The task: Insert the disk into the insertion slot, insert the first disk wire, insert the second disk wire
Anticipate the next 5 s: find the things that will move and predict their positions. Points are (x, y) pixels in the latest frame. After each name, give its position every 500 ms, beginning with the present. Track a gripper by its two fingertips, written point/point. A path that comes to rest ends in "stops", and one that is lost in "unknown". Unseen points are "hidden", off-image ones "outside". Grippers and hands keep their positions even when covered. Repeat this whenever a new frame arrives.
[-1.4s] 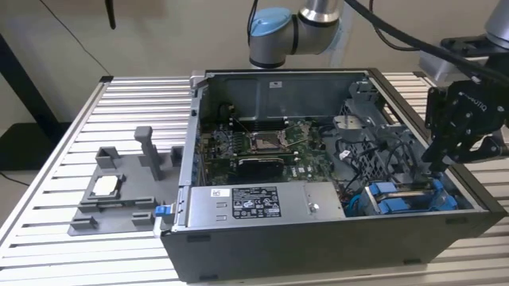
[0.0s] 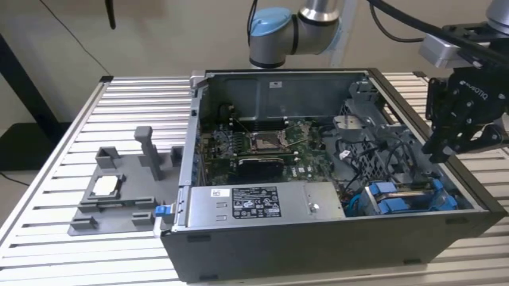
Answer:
gripper: (429, 153)/(435, 162) (423, 147)/(430, 155) (419, 142)/(425, 150) (413, 142)/(419, 149) (408, 142)/(413, 149) (404, 141)/(410, 148) (401, 139)/(407, 147) (395, 139)/(400, 147) (390, 138)/(395, 146) (388, 138)/(393, 145) (384, 136)/(390, 143)

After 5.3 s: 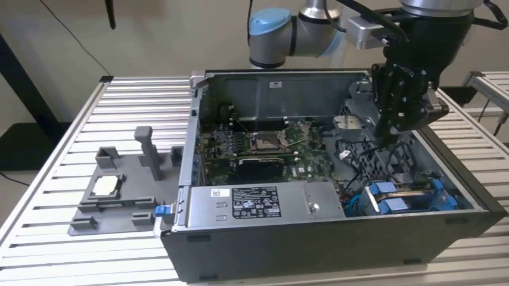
gripper: (381, 136)/(387, 143) (377, 137)/(382, 144) (374, 139)/(380, 145) (372, 141)/(378, 148) (371, 143)/(377, 149) (373, 143)/(379, 150) (372, 143)/(378, 150) stops

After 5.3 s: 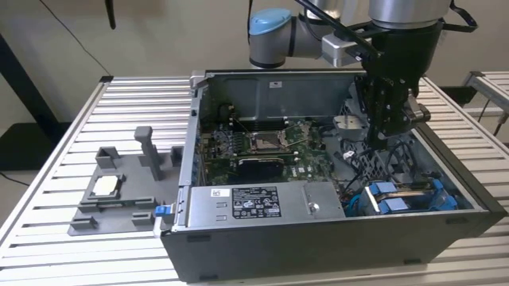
gripper: (373, 144)/(376, 147) (373, 144)/(376, 147) (372, 143)/(378, 149) (372, 144)/(377, 149) (371, 144)/(377, 149) (373, 145)/(375, 147) (373, 146)/(375, 148) (374, 147)/(376, 149) (377, 152)/(379, 154) (380, 155)/(382, 157) (382, 157)/(384, 159)

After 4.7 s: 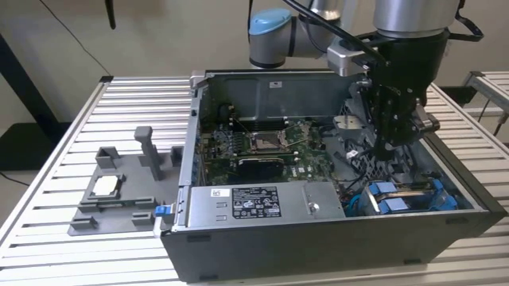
black disk wire with white tag: (360, 154) (361, 154) (363, 154) (365, 154) (368, 154) stops
gripper: (381, 156)/(383, 158) (382, 158)/(384, 160) (385, 160)/(387, 162) (390, 163)/(392, 165) (396, 166)/(398, 169) (402, 170)/(404, 172) (408, 174)/(411, 177) (405, 169)/(407, 172) stops

